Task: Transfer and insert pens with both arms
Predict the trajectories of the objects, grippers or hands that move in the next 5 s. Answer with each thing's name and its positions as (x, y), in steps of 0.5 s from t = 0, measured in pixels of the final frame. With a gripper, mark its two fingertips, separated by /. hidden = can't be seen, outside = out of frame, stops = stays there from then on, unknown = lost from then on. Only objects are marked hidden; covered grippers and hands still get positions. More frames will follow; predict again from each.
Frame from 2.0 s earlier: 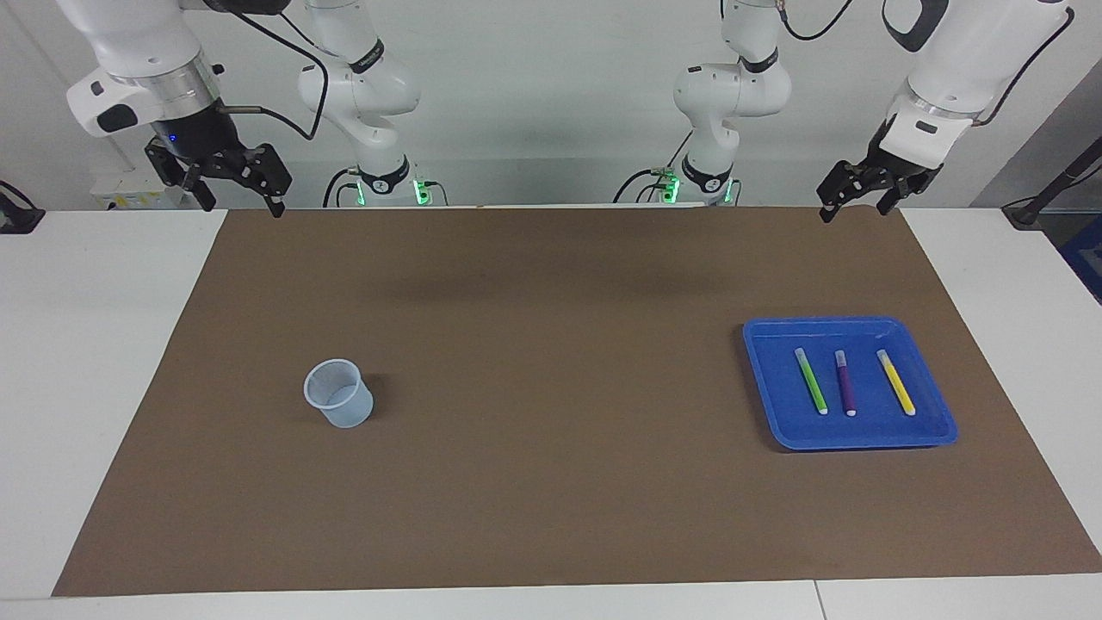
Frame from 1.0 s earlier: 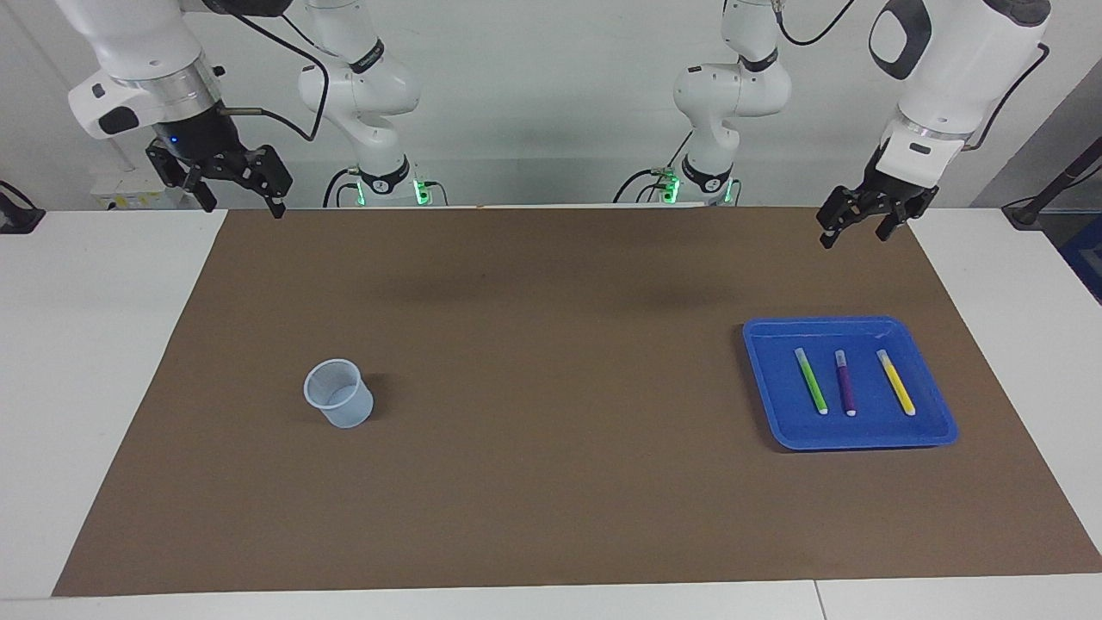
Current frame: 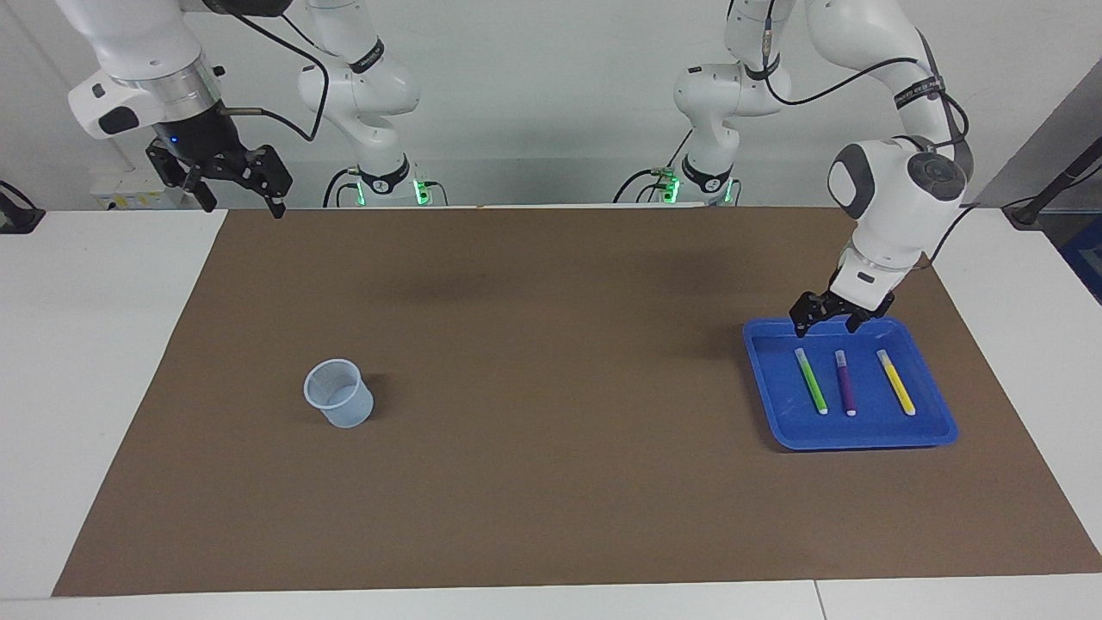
green pen: (811, 381) (811, 381) (811, 381) (811, 381) (813, 381) (813, 382) (808, 378) (806, 359) (745, 345) (674, 328) (611, 306)
robot's left gripper: (802, 335)/(849, 330) (788, 350)/(832, 345) (780, 365)/(823, 360) (782, 366)/(820, 361) (792, 367)/(814, 364) (799, 366)/(807, 365) (794, 361)/(803, 360) (793, 337)/(802, 336) (732, 324)/(740, 322) (653, 307)/(660, 304) (586, 287)/(594, 284)
robot's right gripper: (213, 206)/(277, 212) (213, 206)/(277, 212) (213, 207)/(277, 212) (214, 207)/(278, 213) (214, 207)/(278, 212) (214, 207)/(278, 213) (214, 207)/(278, 213) (216, 214)/(279, 218) (271, 259)/(322, 253) (347, 303)/(388, 297) (420, 326)/(460, 318)

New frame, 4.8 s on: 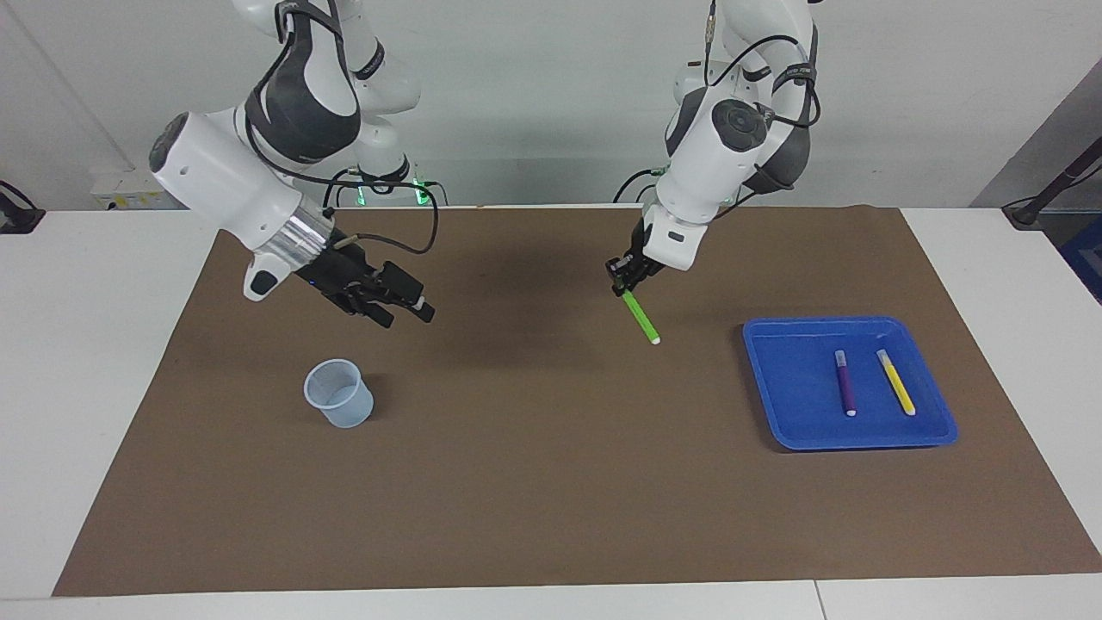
green pen: (637, 313) (576, 296) (551, 287) (519, 277) (496, 274) (488, 277) stops
robot's left gripper: (616, 294)/(623, 291) (552, 278)/(559, 275) (526, 270)/(533, 268) (492, 254)/(500, 253) (476, 256)/(484, 256) (465, 256)/(473, 256) (463, 260)/(471, 261) (463, 260)/(471, 261) (463, 261)/(471, 261) (462, 259)/(470, 260) (453, 255)/(477, 257)
robot's right gripper: (393, 323)/(431, 317) (434, 324)/(475, 315) (452, 322)/(494, 308) (458, 322)/(501, 307) (474, 317)/(513, 303) (483, 314)/(521, 300) (487, 314)/(518, 303) (484, 311)/(512, 301) (487, 304)/(511, 294) (491, 303)/(501, 297) (493, 300)/(501, 296)

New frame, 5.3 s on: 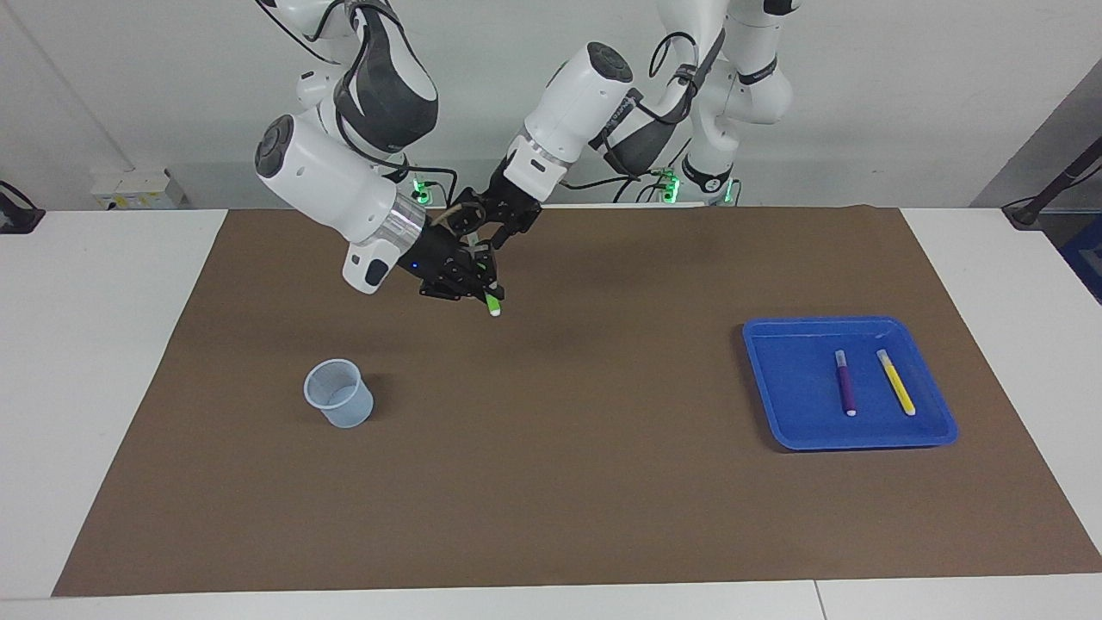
green pen: (484, 282) (459, 318) (377, 357) (329, 369) (327, 365) (334, 365) (331, 376) (339, 396) stops
robot's left gripper: (449, 245)/(489, 247) (463, 207)/(508, 209) (547, 213)/(593, 210) (629, 241)/(676, 236) (715, 261)/(766, 255) (779, 268)/(833, 265) (800, 289)/(854, 288) (806, 304)/(858, 304) (810, 314)/(862, 314) (837, 326)/(890, 330) (830, 345)/(880, 353)
robot's right gripper: (492, 300)/(501, 295) (475, 331)/(483, 327) (362, 391)/(373, 385) (350, 398)/(360, 390) (340, 389)/(349, 381) (357, 387)/(365, 379) (349, 389)/(356, 381) (334, 403)/(361, 376) (284, 393)/(337, 353) (263, 365)/(325, 339) (314, 299)/(375, 290)

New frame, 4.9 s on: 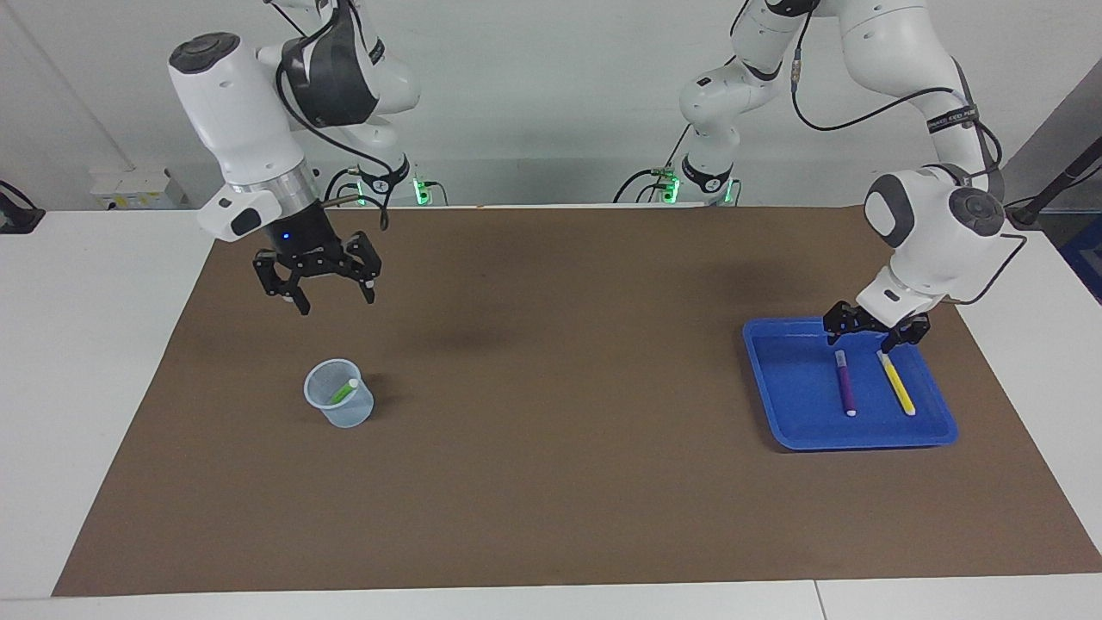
purple pen: (845, 382) (845, 382) (846, 382) (847, 382) (845, 382) (837, 382) (825, 366) (734, 338) (630, 306) (544, 285) (516, 286)
robot's left gripper: (834, 342)/(884, 349) (823, 359)/(871, 366) (822, 366)/(870, 374) (820, 368)/(857, 375) (832, 371)/(849, 374) (835, 371)/(844, 372) (819, 350)/(828, 351) (733, 320)/(742, 320) (619, 291)/(628, 289) (528, 271)/(537, 270) (498, 271)/(506, 270)
robot's right gripper: (308, 311)/(368, 301) (332, 240)/(394, 239) (332, 237)/(394, 236) (333, 237)/(395, 236) (334, 237)/(395, 236) (333, 237)/(395, 236) (342, 241)/(403, 237) (386, 271)/(438, 253) (439, 291)/(479, 271) (465, 320)/(499, 302) (473, 324)/(508, 295)

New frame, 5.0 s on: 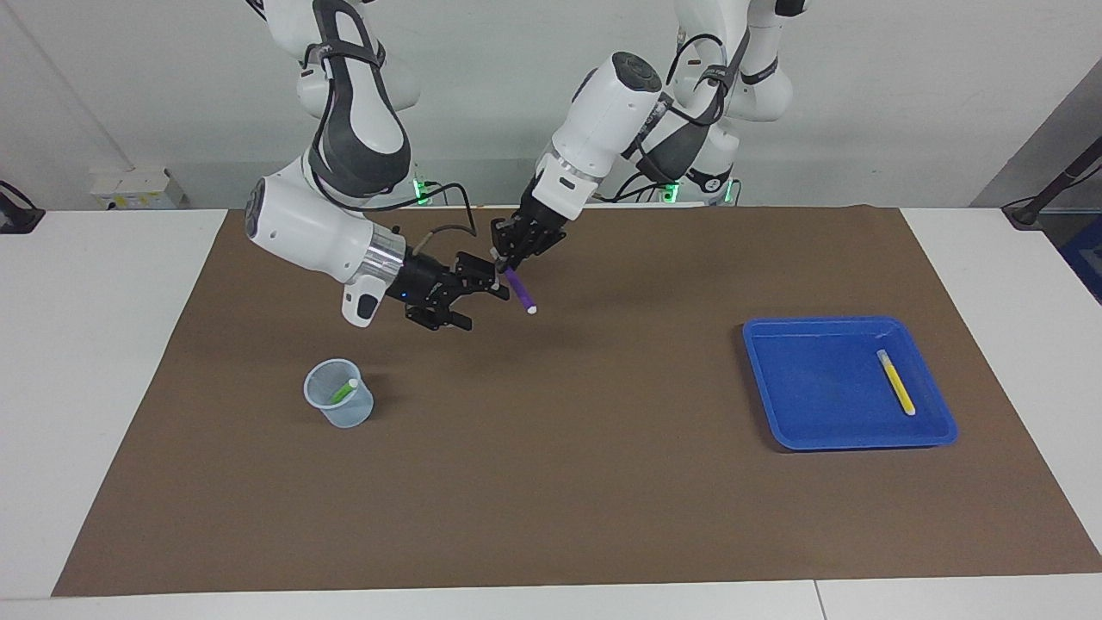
purple pen: (517, 286) (503, 284) (500, 282) (499, 283) (498, 284) (498, 284) (479, 309) (363, 350) (337, 376) (335, 385) (337, 396)
robot's left gripper: (498, 271)/(506, 270) (481, 268)/(489, 269) (480, 269)/(488, 269) (480, 269)/(488, 269) (480, 268)/(488, 268) (473, 260)/(505, 259) (486, 224)/(531, 220) (579, 227)/(626, 223) (715, 266)/(766, 262) (824, 286)/(881, 287) (857, 335)/(911, 337)
robot's right gripper: (473, 324)/(507, 296) (488, 313)/(519, 281) (504, 310)/(525, 290) (506, 306)/(521, 291) (509, 304)/(515, 298) (509, 302)/(516, 296) (495, 327)/(502, 320) (389, 372)/(397, 363) (347, 395)/(355, 385) (360, 399)/(367, 390) (351, 403)/(362, 387)

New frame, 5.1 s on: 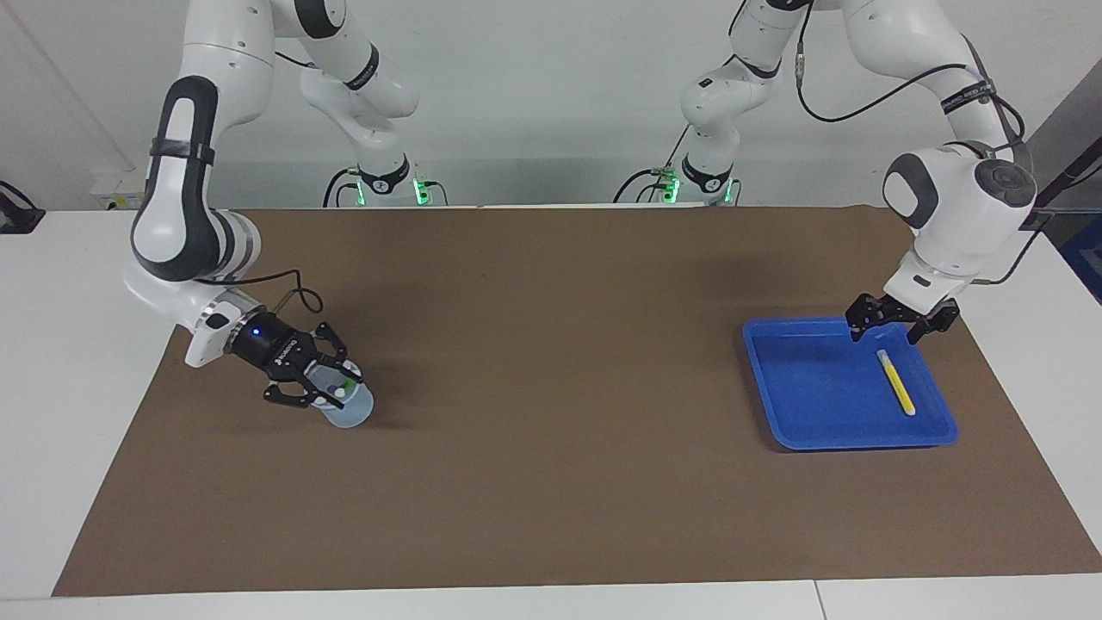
yellow pen: (895, 382) (895, 382) (895, 382) (892, 382) (886, 382) (878, 376) (812, 353) (673, 320) (571, 294) (513, 279) (494, 274)
robot's left gripper: (858, 338)/(911, 340) (870, 360)/(920, 363) (851, 366)/(899, 370) (858, 367)/(895, 370) (879, 367)/(888, 368) (878, 361)/(887, 362) (808, 332)/(817, 332) (659, 299)/(668, 298) (551, 276)/(559, 274) (492, 261)/(501, 260) (470, 258)/(478, 258)
robot's right gripper: (347, 405)/(362, 384) (316, 415)/(354, 367) (276, 389)/(325, 349) (286, 341)/(345, 320) (371, 310)/(426, 298) (414, 292)/(464, 279) (454, 272)/(497, 258) (486, 283)/(526, 261) (490, 299)/(528, 275) (487, 307)/(521, 281) (496, 306)/(521, 286)

